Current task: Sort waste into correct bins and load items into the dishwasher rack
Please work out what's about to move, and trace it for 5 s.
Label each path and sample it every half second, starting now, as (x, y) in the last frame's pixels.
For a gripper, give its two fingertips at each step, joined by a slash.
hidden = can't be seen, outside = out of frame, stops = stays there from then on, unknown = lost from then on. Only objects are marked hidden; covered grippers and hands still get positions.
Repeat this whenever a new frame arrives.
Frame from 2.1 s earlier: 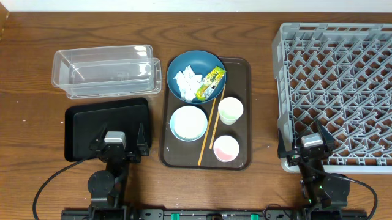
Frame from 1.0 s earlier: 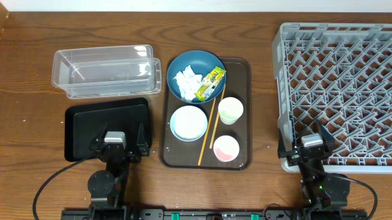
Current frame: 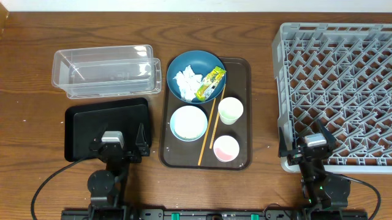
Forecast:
crumpled white napkin: (188, 83) (188, 83) (188, 83) (188, 83) (188, 84) (188, 85) (183, 79) (134, 67) hidden (130, 71) (130, 71)
yellow-green snack wrapper: (211, 83) (211, 83) (211, 83) (211, 83) (211, 83) (211, 84) (208, 82) (198, 84) (198, 84) (197, 83) (193, 79)
robot's left gripper: (110, 125)/(142, 125) (112, 122)/(144, 119) (116, 98)/(147, 95) (151, 54)/(180, 56) (186, 68)/(206, 72) (191, 78)/(199, 80) (179, 60)/(180, 60) (123, 46)/(136, 44) (168, 54)/(185, 57) (186, 81)/(202, 84) (194, 84)/(195, 84)
robot's right gripper: (282, 127)/(317, 121) (293, 106)/(331, 103) (284, 92)/(320, 87) stops

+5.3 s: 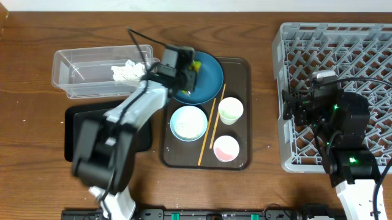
yellow-green snack wrapper: (190, 76) (124, 49) (127, 61) (127, 63) (127, 64) (127, 64) (127, 64) (127, 64) (127, 64) (127, 64) hidden
pale green cup: (230, 111) (230, 111) (230, 111) (230, 111) (230, 111) (231, 111) (229, 108) (211, 80) (203, 65) (211, 68) (218, 71)
robot's left gripper: (187, 72)/(188, 72) (122, 52)/(123, 52) (114, 58)/(129, 56) (151, 78)/(167, 78) (204, 92)/(219, 98) (212, 102)/(224, 106) (222, 107)/(223, 107) (216, 89)/(216, 89) (181, 65)/(182, 65) (194, 67)/(195, 67) (204, 72)/(204, 72)
robot's right gripper: (283, 92)/(318, 87) (283, 92)/(318, 87) (283, 92)/(318, 87) (282, 92)/(317, 87) (282, 92)/(317, 87) (282, 93)/(317, 88) (282, 96)/(316, 91) (279, 99)/(312, 95) (245, 83)/(263, 68) (224, 97)/(228, 72) (222, 86)/(231, 60)

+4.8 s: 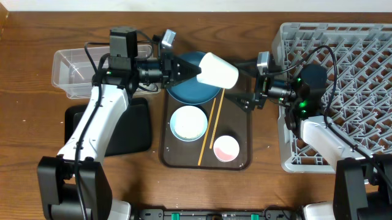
pale green cup: (217, 71) (220, 72) (221, 73) (226, 68) (264, 59) (338, 68) (388, 97) (390, 121) (389, 124) (390, 133) (391, 132)
robot's left gripper: (201, 71)/(201, 71) (204, 73)/(204, 72) (204, 73)/(204, 72) (196, 74)/(198, 73) (156, 83)/(159, 82) (141, 83)/(145, 82) stops
robot's right gripper: (222, 90)/(229, 64) (217, 90)/(223, 61) (217, 84)/(221, 68) (219, 81)/(223, 68) (258, 65)/(270, 62) (346, 77)/(364, 85) (391, 103)/outside outside (389, 120)/outside outside outside

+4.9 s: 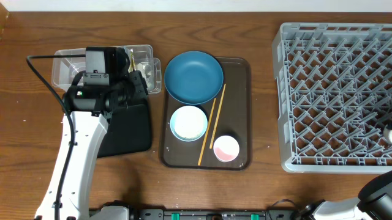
pale pink cup: (226, 149) (226, 149) (226, 149) (226, 149) (226, 149) (226, 149) (225, 148) (220, 143) (220, 113) (221, 82) (222, 62)
robot's left gripper: (141, 84)/(144, 83) (141, 84)/(144, 83) (141, 84)/(144, 83) (140, 85)/(145, 83) (171, 104)/(182, 104) (196, 134)/(212, 138) (205, 143)/(221, 149) (211, 142)/(212, 142) (192, 55)/(192, 55) (207, 56)/(207, 56) (213, 66)/(213, 66)
robot's right gripper: outside outside outside (372, 100)/(372, 100) (299, 78)/(304, 79) (273, 72)/(301, 75) (271, 73)/(295, 75) (277, 76)/(297, 78) (271, 60)/(292, 59) (241, 69)/(250, 48) (227, 75)/(231, 50)

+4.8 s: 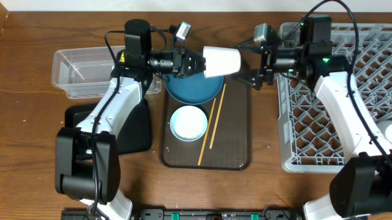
pale pink cup: (222, 62) (222, 62) (239, 55) (264, 53) (322, 68) (380, 83) hidden hidden hidden hidden hidden
robot's left gripper: (212, 65)/(212, 65) (213, 66)/(213, 66) (212, 66)/(213, 64) (201, 58)/(203, 56) (175, 83)/(186, 77) (135, 80)/(152, 76) (132, 81)/(149, 78) (132, 82)/(149, 79) (132, 83)/(150, 80) (126, 94)/(146, 89) (123, 99)/(144, 95)
robot's right gripper: (228, 75)/(233, 49) (228, 72)/(229, 54) (228, 69)/(232, 57) (279, 55)/(290, 50) (347, 67)/(361, 73) outside outside outside outside (295, 40)/(322, 43) (220, 62)/(240, 58)

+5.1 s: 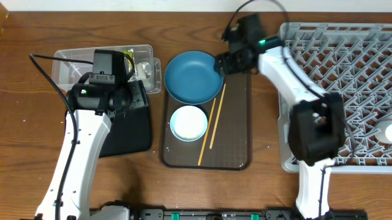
dark blue plate: (194, 78) (197, 77) (232, 40) (334, 14) hidden hidden (379, 54) hidden hidden hidden hidden
robot's right gripper: (215, 69)/(232, 66) (225, 69)/(225, 69) (257, 36)/(257, 36) outside outside outside outside outside outside outside (385, 30)/outside

